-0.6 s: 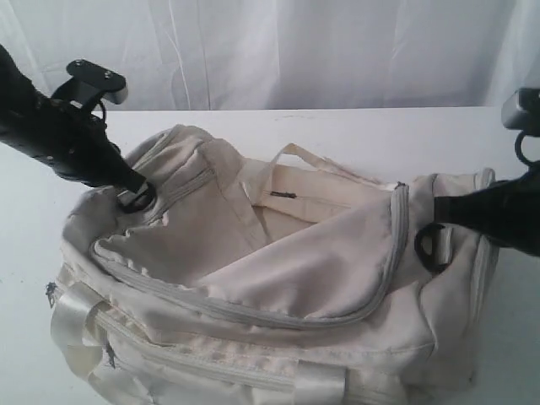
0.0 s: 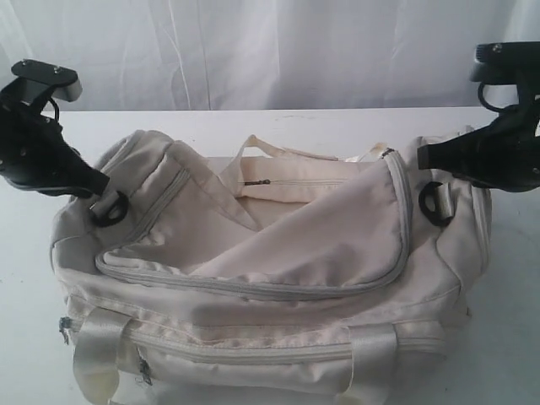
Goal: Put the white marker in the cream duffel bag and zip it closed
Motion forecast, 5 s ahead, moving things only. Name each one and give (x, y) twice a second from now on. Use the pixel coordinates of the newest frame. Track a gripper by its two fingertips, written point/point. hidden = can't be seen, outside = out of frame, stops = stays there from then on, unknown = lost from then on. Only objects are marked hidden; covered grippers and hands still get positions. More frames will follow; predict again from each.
robot's left gripper: (50, 129)/(55, 130) (51, 143)/(56, 144) outside/(44, 84) outside/(3, 32) outside/(6, 52) outside/(6, 53) outside/(6, 53) outside/(6, 53) outside/(6, 55) outside outside
robot's right gripper: (459, 168)/(463, 168) (455, 164)/(462, 164) (458, 128)/(494, 125) (538, 99)/outside outside outside outside outside stops

